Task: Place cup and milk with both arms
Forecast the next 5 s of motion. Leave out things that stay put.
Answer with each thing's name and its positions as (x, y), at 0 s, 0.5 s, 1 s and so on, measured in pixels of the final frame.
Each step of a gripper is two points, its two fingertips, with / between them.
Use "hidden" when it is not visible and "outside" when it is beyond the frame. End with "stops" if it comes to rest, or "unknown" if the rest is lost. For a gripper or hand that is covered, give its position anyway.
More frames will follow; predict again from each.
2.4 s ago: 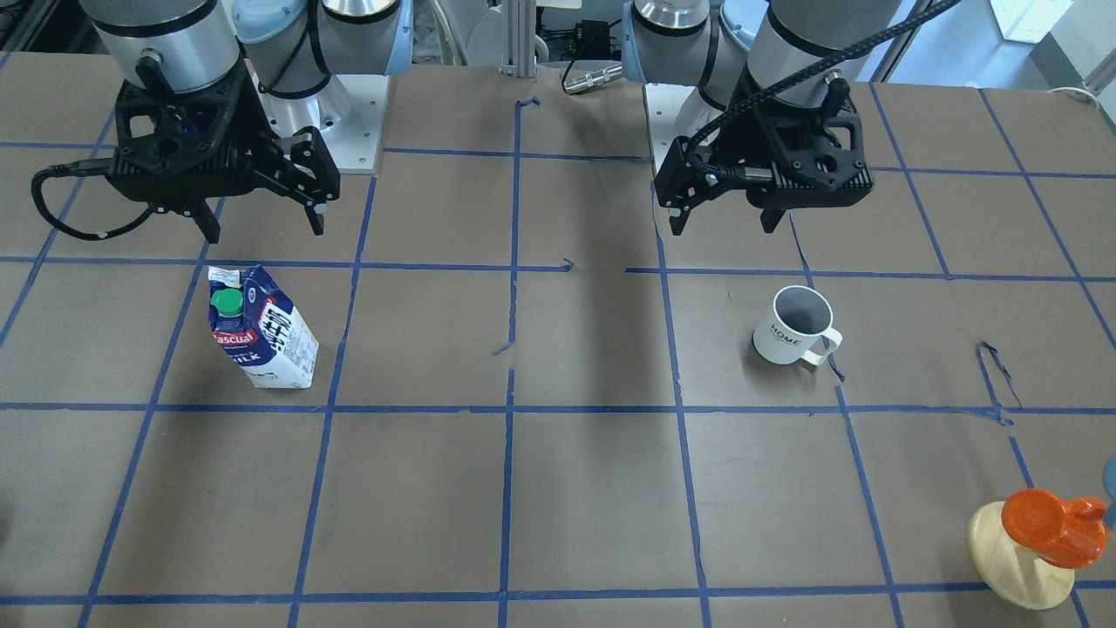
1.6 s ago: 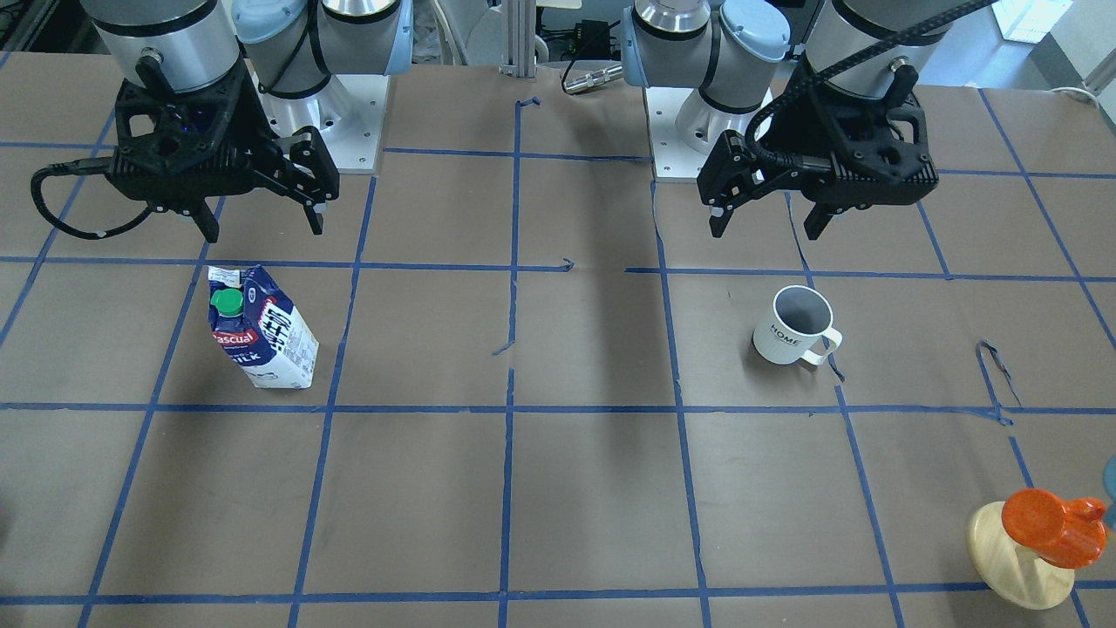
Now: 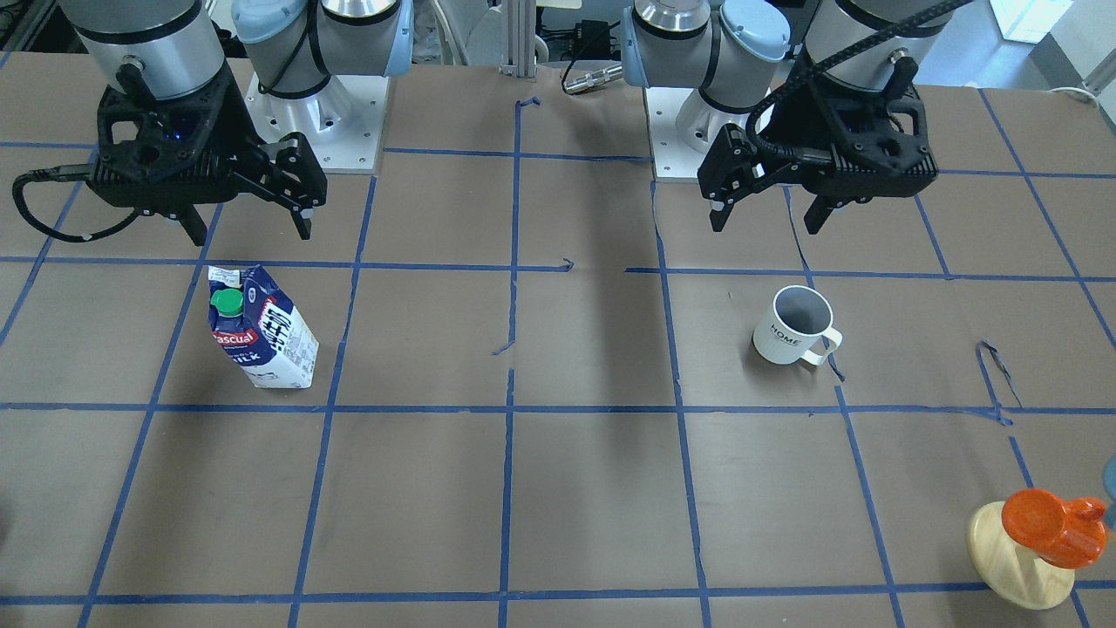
blue and white milk carton: (263, 328) (263, 328) (263, 328) (261, 328) (250, 328) (247, 328) (261, 327) (290, 325) (318, 323) (341, 310) (362, 293)
white mug: (795, 326) (795, 326) (795, 326) (795, 326) (795, 326) (794, 327) (758, 320) (660, 296) (562, 272) (536, 262) (528, 256)
robot's left gripper: (805, 227)/(719, 226) (801, 223)/(716, 222) (802, 241)/(729, 247) (816, 275)/(759, 292) (798, 299)/(753, 313) (780, 314)/(763, 320) (766, 324)/(764, 325) (660, 327)/(657, 328) (528, 275)/(526, 277) (501, 251)/(498, 253) (515, 245)/(487, 263)
robot's right gripper: (303, 233)/(209, 239) (279, 252)/(186, 255) (265, 298)/(186, 299) (280, 316)/(211, 316) (256, 320)/(228, 320) (227, 309)/(202, 310) (263, 309)/(239, 310) (305, 306)/(283, 306) (322, 303)/(300, 303) (337, 295)/(315, 295) (362, 272)/(340, 272)

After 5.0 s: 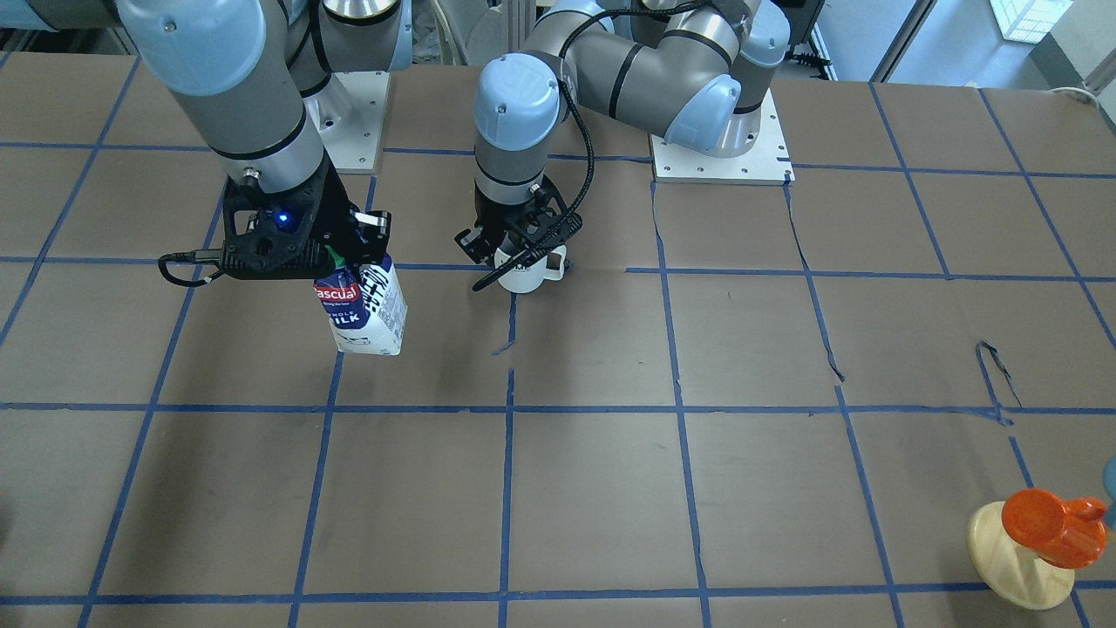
blue and white milk carton: (359, 297) (384, 261) (418, 238) (442, 231) (453, 240) (460, 246) stops
robot's left gripper: (512, 246)/(489, 262) (577, 247)/(513, 264) (721, 216)/(641, 217) (811, 221)/(724, 212) (824, 226)/(736, 218) stops
robot's right gripper: (360, 275)/(339, 275) (380, 242)/(359, 243) (428, 217)/(409, 218) (452, 218)/(434, 219) (459, 230)/(442, 231) (463, 233)/(447, 233) (475, 233)/(449, 233) (480, 231)/(412, 235) (350, 243)/(260, 247) (287, 267)/(185, 272) (322, 240)/(220, 249)

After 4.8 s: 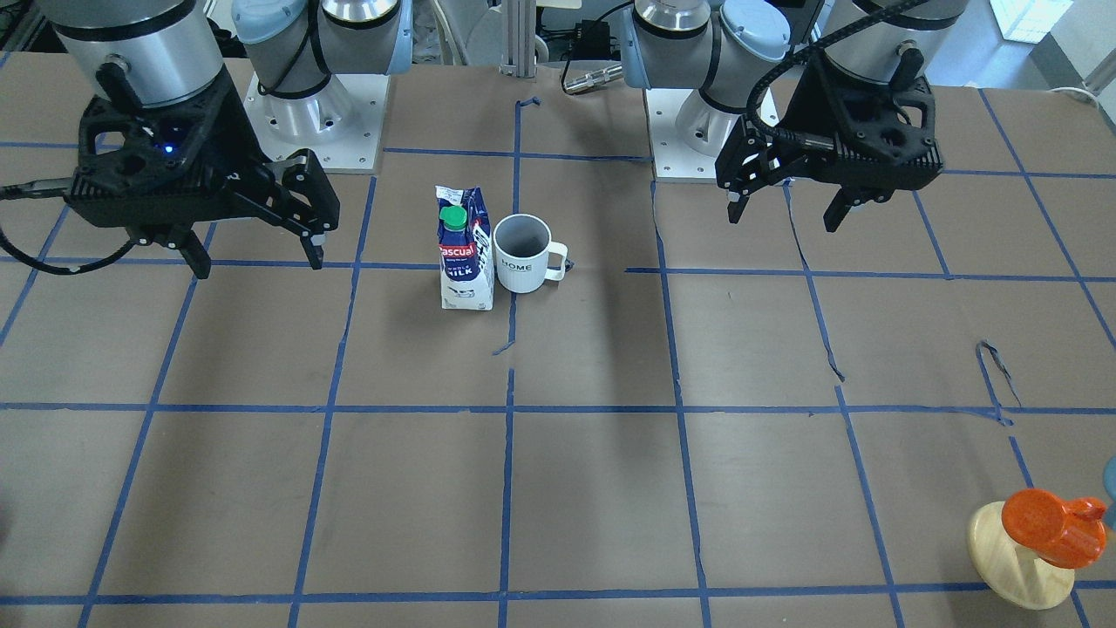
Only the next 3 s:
robot's right gripper: (312, 260)/(211, 268) (319, 213)/(216, 223) (319, 213)/(218, 223) (307, 193)/(206, 200) (297, 185)/(195, 189) stops

